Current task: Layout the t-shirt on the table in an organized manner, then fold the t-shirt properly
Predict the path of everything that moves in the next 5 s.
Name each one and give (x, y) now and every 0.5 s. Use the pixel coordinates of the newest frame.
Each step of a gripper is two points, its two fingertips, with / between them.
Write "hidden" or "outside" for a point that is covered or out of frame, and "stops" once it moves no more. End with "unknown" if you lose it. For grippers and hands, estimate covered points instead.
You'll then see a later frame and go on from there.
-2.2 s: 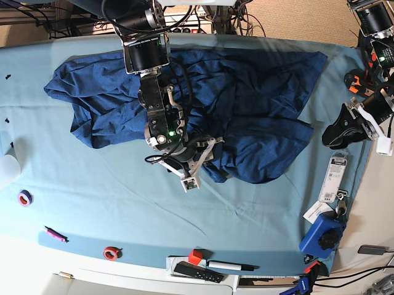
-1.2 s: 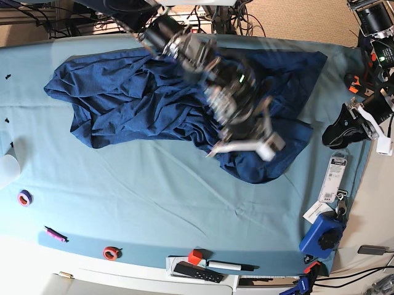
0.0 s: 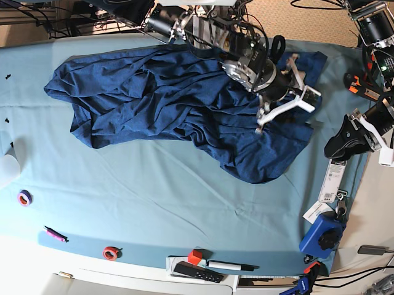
robot's left gripper: (338, 163)/(331, 159) (342, 163)/(335, 160) (368, 190)/(360, 186) (368, 189)/(360, 185) (365, 185)/(356, 182) (339, 169)/(330, 165) (295, 175)/(283, 168) (283, 186)/(268, 180) (270, 169)/(269, 169) (287, 170)/(286, 170) (288, 173)/(278, 169)
robot's right gripper: (302, 102)/(294, 119) (191, 179)/(169, 185) (93, 142)/(77, 139) (86, 150)/(76, 144) (115, 141)/(111, 141) (94, 142)/(93, 142) (83, 145)/(82, 145) (83, 145)/(82, 145) (80, 144)/(80, 144) (75, 144)/(74, 144) (79, 148)/(69, 144)

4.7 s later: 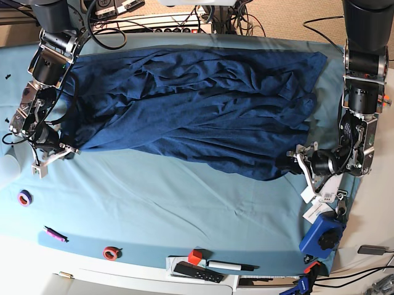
dark blue t-shirt: (191, 106) (191, 106) (191, 106) (191, 106) (189, 102) (188, 99) stops
robot's left gripper: (288, 172)/(278, 169) (286, 172)/(279, 170) (285, 176)/(285, 176) (302, 189)/(302, 189) (306, 159)/(306, 159) (309, 135)/(309, 135) (305, 122)/(305, 122) (308, 124)/(302, 120) (322, 128)/(313, 125) (310, 106)/(303, 105) (292, 112)/(285, 111)
robot's right gripper: (76, 145)/(72, 144) (79, 148)/(69, 144) (72, 144)/(72, 144) (71, 142)/(71, 142) (63, 136)/(62, 136) (52, 129)/(51, 129) (53, 114)/(53, 114) (59, 128)/(44, 128) (57, 159)/(42, 157) stops

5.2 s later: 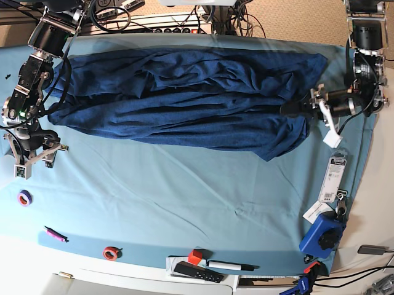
dark blue t-shirt: (187, 100) (187, 100) (187, 100) (187, 100) (187, 100) (187, 100) (187, 100) (187, 100) (187, 100) (183, 99) (167, 98)
robot's left gripper: (290, 115)/(283, 114) (286, 117)/(278, 116) (293, 108)/(286, 107) (286, 105)/(279, 103) (276, 103)/(269, 99) (278, 107)/(270, 103) (277, 107)/(269, 104) (283, 117)/(275, 116) (286, 119)/(279, 120) (276, 117)/(275, 116) (242, 116)/(241, 115)
robot's right gripper: (56, 160)/(41, 157) (56, 159)/(41, 156) (56, 159)/(41, 156) (56, 159)/(41, 156) (56, 159)/(41, 156) (56, 158)/(41, 155) (57, 157)/(42, 154) (56, 157)/(41, 153) (55, 156)/(41, 153) (42, 151)/(27, 146) (30, 146)/(16, 141)

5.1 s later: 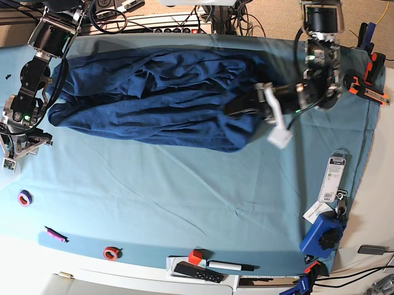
dark blue t-shirt: (162, 98) (146, 96) (140, 96) stops
robot's left gripper: (231, 118)/(230, 117) (174, 104)/(173, 102) (153, 102)/(151, 100) (152, 108)/(145, 98) (131, 96)/(127, 82) (123, 114)/(119, 100) (211, 134)/(211, 134) (218, 115)/(210, 105) (211, 119)/(202, 109) stops

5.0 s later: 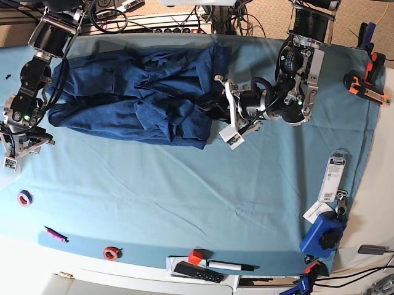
robot's left gripper: (209, 117)/(200, 108) (191, 103)/(189, 100) (178, 83)/(178, 81) (174, 82)/(170, 71) (175, 85)/(171, 73) (190, 105)/(187, 101) (197, 102)/(196, 101) (171, 105)/(171, 104) (141, 123)/(140, 122) (125, 151)/(125, 151) (138, 141)/(132, 129)

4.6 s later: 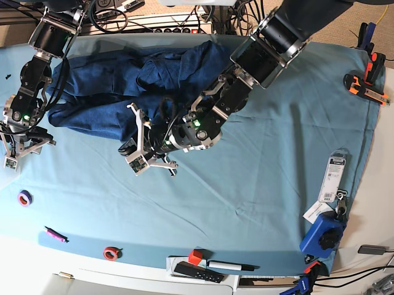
robot's left gripper: (123, 155)/(123, 154) (136, 136)/(135, 134) (182, 117)/(182, 116) (138, 126)/(138, 125) (143, 161)/(129, 141) (149, 162)/(148, 159) (169, 108)/(169, 107) (130, 112)/(130, 111) (126, 144)/(120, 132) (145, 145)/(138, 132) (144, 145)/(137, 132)
robot's right gripper: (36, 144)/(21, 138) (36, 144)/(21, 138) (36, 144)/(21, 138) (36, 144)/(21, 138) (37, 144)/(23, 138) (37, 144)/(23, 139) (37, 144)/(23, 139) (48, 143)/(33, 137) (26, 139)/(12, 133) (40, 120)/(31, 112) (47, 131)/(42, 126)

